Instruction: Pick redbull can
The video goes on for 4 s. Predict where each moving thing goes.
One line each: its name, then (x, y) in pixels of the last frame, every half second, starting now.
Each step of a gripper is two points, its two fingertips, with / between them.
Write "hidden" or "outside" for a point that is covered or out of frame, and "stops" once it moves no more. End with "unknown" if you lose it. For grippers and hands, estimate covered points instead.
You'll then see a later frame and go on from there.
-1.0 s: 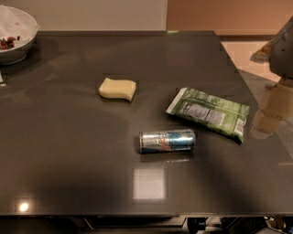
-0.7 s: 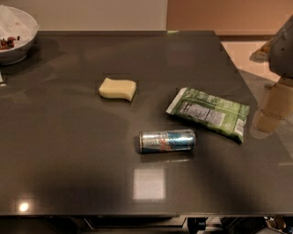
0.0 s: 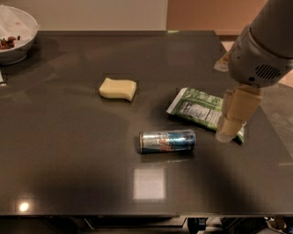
silver and blue Red Bull can: (167, 141) (167, 141) (167, 141) (167, 141) (167, 142) (168, 142) (172, 139) (177, 122) (182, 100)
robot gripper: (223, 138)/(218, 67) (197, 151)/(191, 83) (178, 168)/(170, 100) (170, 180)/(162, 114) (167, 172)/(163, 126) (167, 159)/(165, 133) (169, 152)/(167, 129) (174, 135)/(171, 111) (179, 115)/(175, 89)

